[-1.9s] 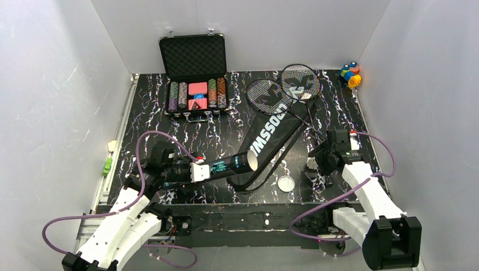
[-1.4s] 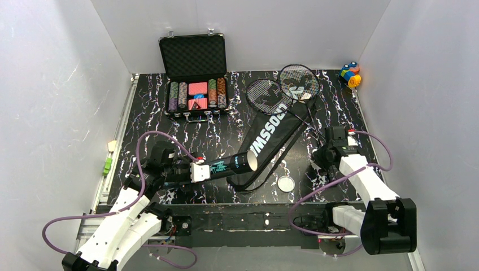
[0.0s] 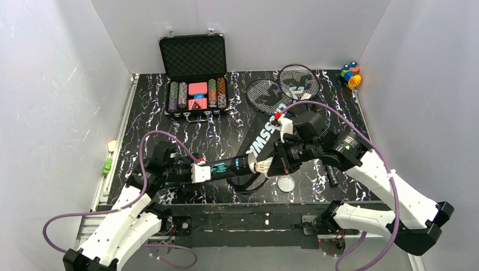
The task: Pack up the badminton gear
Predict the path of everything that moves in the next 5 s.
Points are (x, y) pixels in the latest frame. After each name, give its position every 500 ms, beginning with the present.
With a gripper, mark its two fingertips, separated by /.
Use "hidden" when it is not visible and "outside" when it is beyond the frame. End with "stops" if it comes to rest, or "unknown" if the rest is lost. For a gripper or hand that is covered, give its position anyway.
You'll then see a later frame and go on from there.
white shuttlecock: (263, 166) (257, 167) (255, 167) (255, 166) (253, 166) (252, 166) hidden hidden hidden hidden hidden
right gripper: (268, 164)/(269, 170) (256, 163)/(259, 170) (260, 161)/(261, 167) (262, 162)/(263, 167) (257, 162)/(258, 166) (256, 162)/(258, 166) (254, 162)/(255, 166) (250, 161)/(251, 165) (248, 160)/(249, 165) (268, 171)/(276, 176) (277, 183)/(287, 186)

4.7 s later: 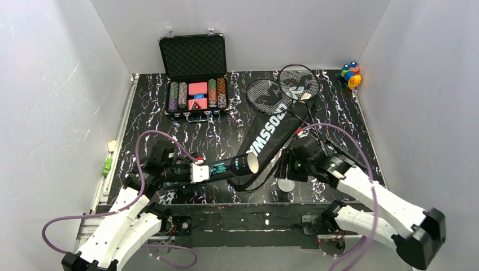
round translucent tube lid: (286, 183) (286, 183) (285, 181) (281, 173) (268, 159) (256, 160) (253, 160) (252, 160) stops
right gripper: (275, 176)/(287, 180) (278, 186)/(287, 188) (279, 182)/(286, 184) (276, 174)/(280, 176) (264, 162)/(266, 164) (253, 161)/(255, 164) (249, 162)/(251, 165) (248, 163)/(250, 166) (258, 159)/(260, 162) (252, 157)/(253, 160) (249, 159)/(250, 162)

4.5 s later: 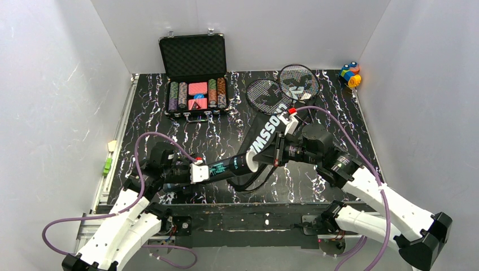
black shuttlecock tube: (210, 170) (209, 171) (208, 171) (202, 158) (183, 148) (178, 155) (179, 155) (184, 157) stops
round translucent tube lid: (252, 161) (250, 162) (248, 164) (242, 134) (216, 113) (207, 121) (208, 121) hidden hidden hidden hidden
left gripper: (215, 161)/(218, 178) (214, 162)/(217, 179) (214, 162)/(217, 180) (213, 142)/(221, 155) (197, 123)/(207, 133) (190, 128)/(200, 137) (193, 126)/(204, 131) (244, 144)/(252, 140) (268, 145)/(275, 139) (277, 145)/(281, 140) (278, 146)/(282, 143)
right gripper: (252, 157)/(254, 160) (249, 159)/(250, 162) (246, 160)/(247, 163) (272, 137)/(277, 144) (286, 132)/(292, 141) (293, 135)/(299, 144) (310, 130)/(317, 140) (313, 122)/(321, 129) (309, 116)/(316, 123) (305, 118)/(312, 125) (303, 124)/(310, 130)

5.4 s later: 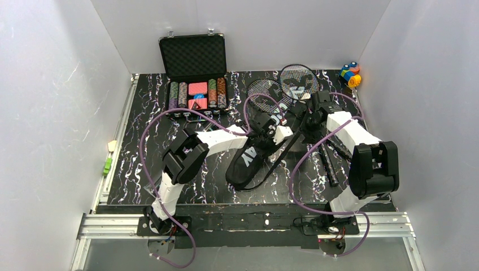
black Crossway racket bag: (270, 135) (267, 136) (260, 141) (259, 142) (259, 142) (259, 142) (259, 142) (258, 145) (256, 148) stops
black badminton racket: (299, 120) (298, 121) (292, 125) (292, 125) (292, 125) (292, 125) (292, 125) (291, 126) (288, 128) stops
black badminton racket: (308, 116) (308, 117) (304, 120) (304, 121) (304, 121) (304, 121) (304, 121) (303, 121) (301, 124) stops
left gripper: (278, 145)/(281, 143) (276, 143)/(278, 141) (269, 146)/(271, 144) (269, 146)/(271, 144) (269, 146)/(271, 144) (269, 146)/(271, 144) (269, 146)/(271, 144) (269, 145)/(271, 143) (273, 141)/(275, 139) stops
right gripper: (301, 129)/(307, 135) (293, 128)/(297, 134) (282, 133)/(286, 138) (279, 136)/(282, 141) (277, 138)/(280, 142) (277, 138)/(280, 142) (278, 138)/(280, 142) (277, 139)/(279, 143) (280, 138)/(283, 141) (283, 137)/(285, 140) (285, 131)/(289, 137)

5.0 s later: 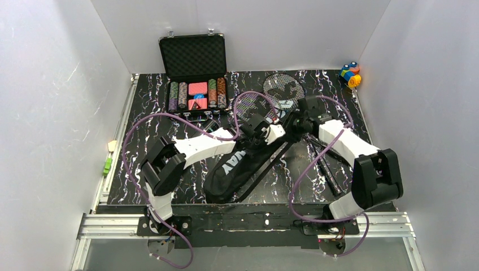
black Crossway racket bag: (254, 150) (252, 150) (250, 146) (238, 139) (220, 136) (205, 126) (211, 133) (219, 137) stops
black badminton racket: (288, 128) (287, 129) (289, 126) (293, 125) (297, 124) stops
black badminton racket: (300, 124) (298, 125) (295, 131) (297, 128) (302, 124) (307, 121) (308, 121) (308, 121) (309, 121) (309, 123) (292, 138)
left gripper: (273, 143)/(275, 141) (272, 135)/(275, 133) (260, 122)/(262, 120) (248, 114)/(251, 112) (230, 108)/(232, 106) (210, 98)/(212, 95) (216, 106)/(218, 104) (221, 115)/(223, 112) (222, 115)/(224, 113) (222, 118)/(225, 116) (224, 125)/(226, 123)
right gripper: (285, 132)/(289, 137) (287, 127)/(291, 131) (282, 130)/(287, 134) (281, 128)/(286, 132) (286, 122)/(291, 126) (297, 115)/(304, 120) (318, 115)/(327, 119) (317, 121)/(326, 124) (312, 121)/(321, 124) (308, 123)/(313, 125) (293, 140)/(298, 140)

